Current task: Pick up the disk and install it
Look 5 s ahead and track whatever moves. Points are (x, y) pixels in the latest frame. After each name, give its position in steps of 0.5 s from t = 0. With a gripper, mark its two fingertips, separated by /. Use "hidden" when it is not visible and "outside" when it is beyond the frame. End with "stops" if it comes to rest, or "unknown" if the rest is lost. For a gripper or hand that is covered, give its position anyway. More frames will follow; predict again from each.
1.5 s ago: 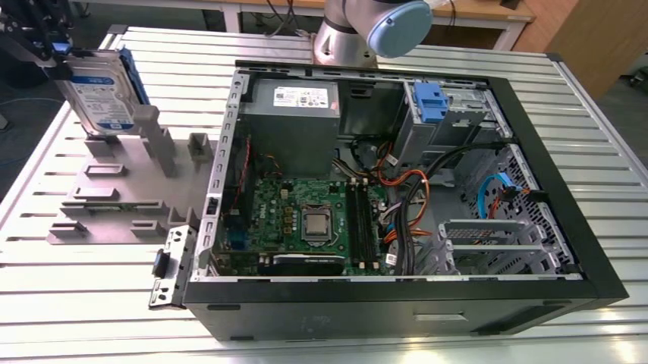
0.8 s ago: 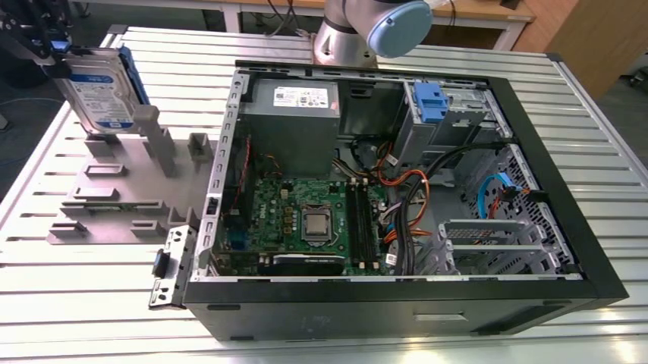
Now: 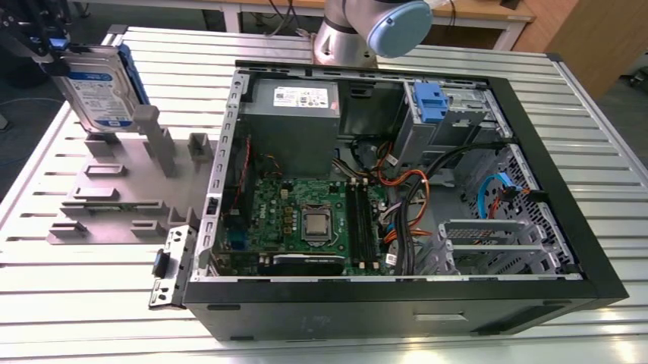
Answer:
gripper: (72, 68)/(64, 79) (72, 67)/(64, 78) (71, 66)/(63, 78) (71, 65)/(62, 77) (70, 64)/(62, 76) (70, 64)/(61, 75) (69, 63)/(61, 74) (68, 60)/(59, 72) (68, 60)/(59, 71) stops

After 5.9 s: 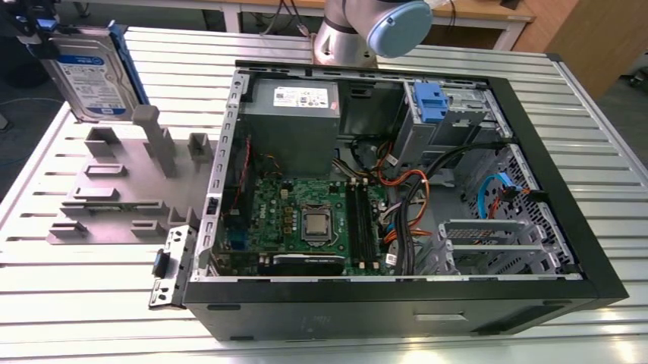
hard disk in blue caddy: (94, 74) (93, 73) (93, 72) (93, 72) (92, 70) (91, 68) (90, 66) (89, 64) stops
gripper: (62, 51)/(53, 63) (62, 50)/(53, 62) (61, 49)/(52, 61) (61, 49)/(52, 60) (59, 46)/(50, 58) (58, 44)/(49, 56) (57, 42)/(47, 54) (56, 41)/(46, 52) (55, 39)/(45, 50) stops

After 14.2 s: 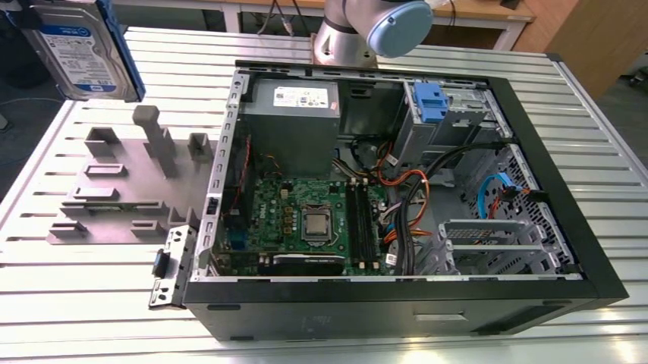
gripper: (46, 22)/(36, 33) (46, 21)/(35, 32) (45, 20)/(35, 31) (44, 19)/(34, 30) (44, 18)/(33, 29) (43, 16)/(32, 27) (42, 14)/(31, 26) (41, 13)/(30, 24) stops

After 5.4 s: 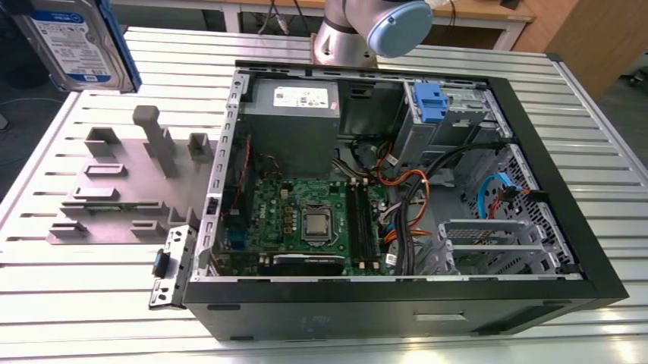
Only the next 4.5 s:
hard disk in blue caddy: (75, 35) (73, 32) (71, 28) (69, 24) (67, 20) (65, 16) (63, 11) (60, 7) (58, 4) (56, 1)
gripper: (38, 8)/(27, 20) (37, 7)/(26, 18) (35, 3)/(24, 14) outside/(20, 8) outside/(15, 1) outside outside outside outside outside

